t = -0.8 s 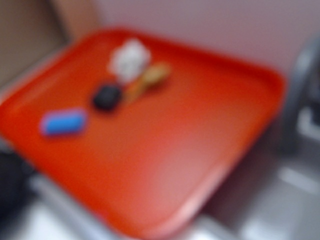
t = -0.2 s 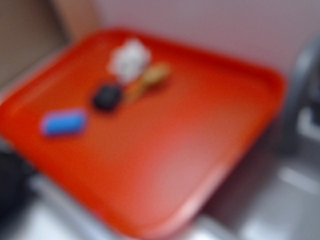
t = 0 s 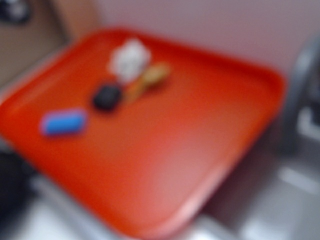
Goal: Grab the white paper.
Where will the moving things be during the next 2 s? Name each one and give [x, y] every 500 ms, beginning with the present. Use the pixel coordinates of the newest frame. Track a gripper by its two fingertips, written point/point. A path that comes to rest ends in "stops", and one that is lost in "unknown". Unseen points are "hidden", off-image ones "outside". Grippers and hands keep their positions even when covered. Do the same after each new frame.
black robot gripper: [0, 32]/[18, 22] [32, 42]/[78, 32] [66, 46]/[115, 37] [98, 52]/[143, 46] [109, 61]/[151, 62]

